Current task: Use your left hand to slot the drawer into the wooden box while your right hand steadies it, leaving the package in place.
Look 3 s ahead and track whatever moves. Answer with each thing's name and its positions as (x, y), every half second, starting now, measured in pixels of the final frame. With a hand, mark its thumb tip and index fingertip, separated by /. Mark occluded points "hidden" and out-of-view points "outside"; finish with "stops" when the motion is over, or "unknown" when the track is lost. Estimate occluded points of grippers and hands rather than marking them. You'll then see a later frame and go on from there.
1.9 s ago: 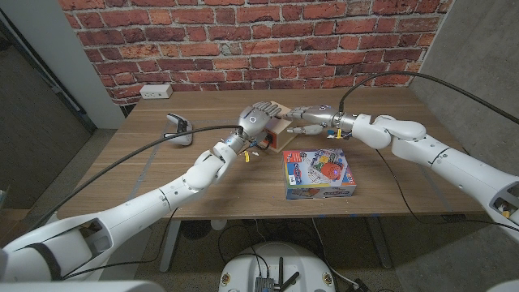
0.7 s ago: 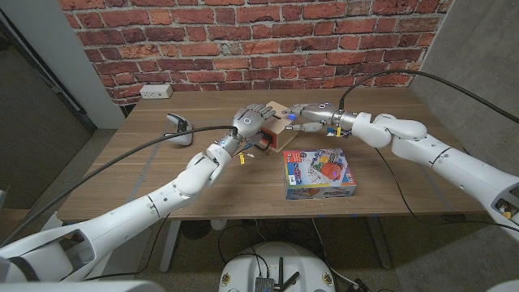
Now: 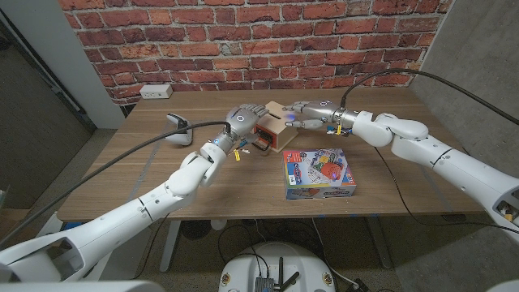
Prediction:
left hand: (260, 135)/(269, 111) (255, 134)/(263, 109) (251, 129)/(253, 104) (247, 124)/(245, 100) (243, 117)/(237, 93) (236, 110)/(229, 91) (232, 105)/(225, 90)
right hand: (285, 124)/(283, 109) (287, 119)/(285, 104) (291, 112)/(290, 98) (296, 103)/(297, 91) (304, 92)/(304, 84) (312, 87)/(313, 81) (317, 84)/(318, 79)

